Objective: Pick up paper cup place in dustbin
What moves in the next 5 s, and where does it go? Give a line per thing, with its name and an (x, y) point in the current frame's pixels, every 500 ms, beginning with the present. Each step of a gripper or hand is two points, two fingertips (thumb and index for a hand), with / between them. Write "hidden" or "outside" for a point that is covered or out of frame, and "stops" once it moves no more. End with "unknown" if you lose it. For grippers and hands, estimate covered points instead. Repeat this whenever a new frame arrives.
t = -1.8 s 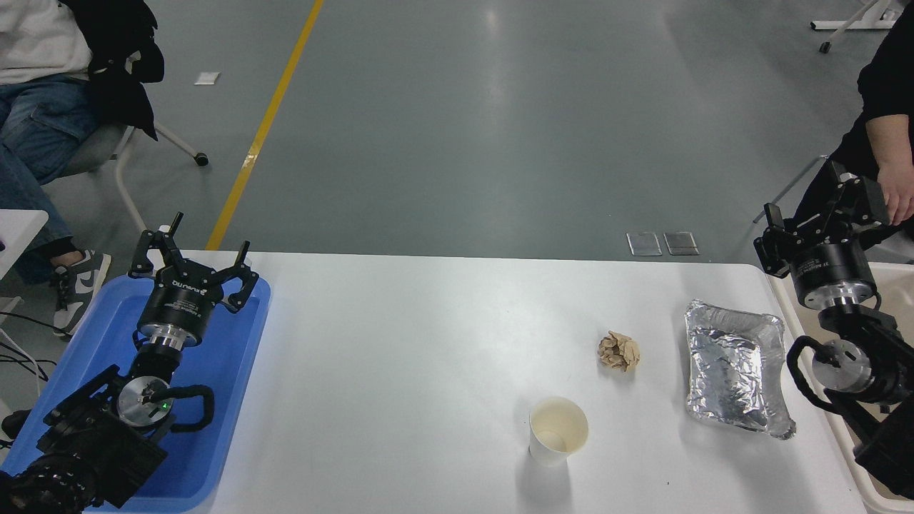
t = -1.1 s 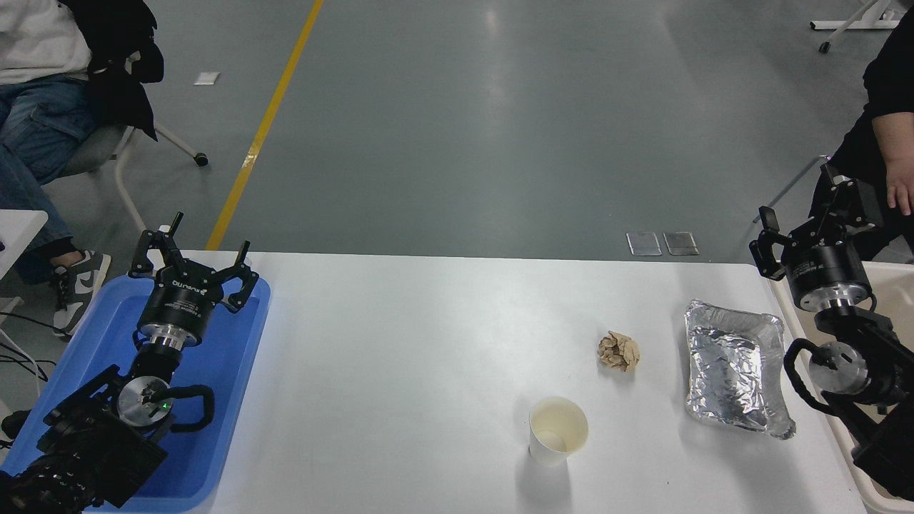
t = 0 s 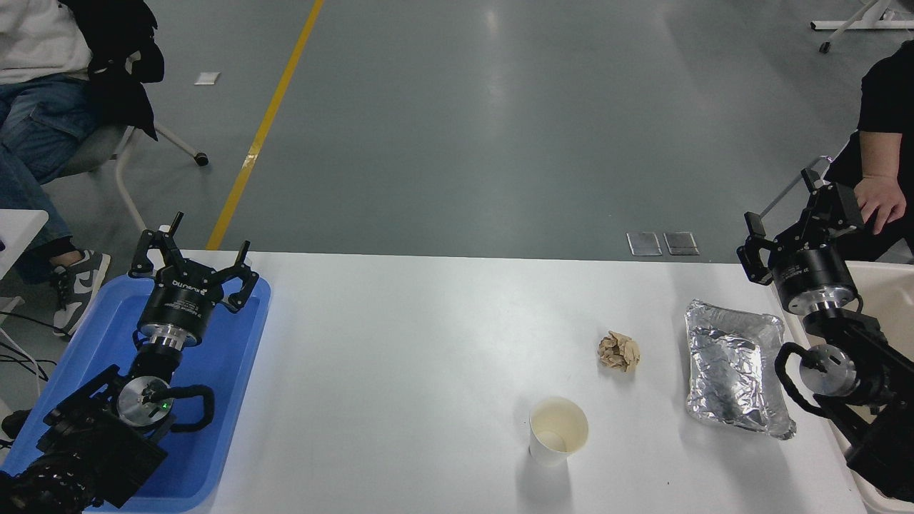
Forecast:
person's hand: (857, 220)/(875, 234) (870, 225)/(879, 237) (874, 204)/(884, 216) outside outside outside (870, 181)/(887, 193) (869, 180)/(886, 192) (868, 180)/(885, 191) (867, 179)/(884, 190) (878, 183)/(895, 194)
robot's right gripper: (800, 172)/(747, 212) (755, 167)/(715, 212) (657, 189)/(679, 234) (638, 200)/(694, 215) (621, 294)/(684, 283) (605, 331)/(669, 319) (582, 384)/(647, 380) (571, 416)/(632, 415) (563, 426)/(621, 427) (580, 432)/(584, 432) (584, 427)/(584, 427)

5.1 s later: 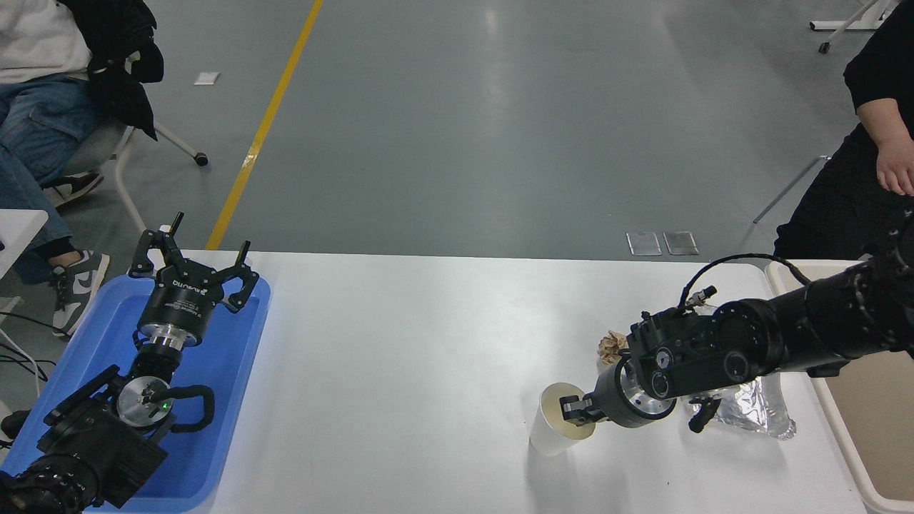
white paper cup: (561, 418) (588, 317) (615, 223) (625, 191) (653, 166) (813, 148) hidden hidden (910, 377) hidden hidden
robot's right gripper: (583, 424)/(583, 424) (602, 330)/(602, 330) (643, 220)/(643, 220) (653, 191)/(653, 191) (671, 176)/(671, 176) (826, 153)/(826, 153) outside outside outside (913, 347)/outside (837, 197)/(902, 222)

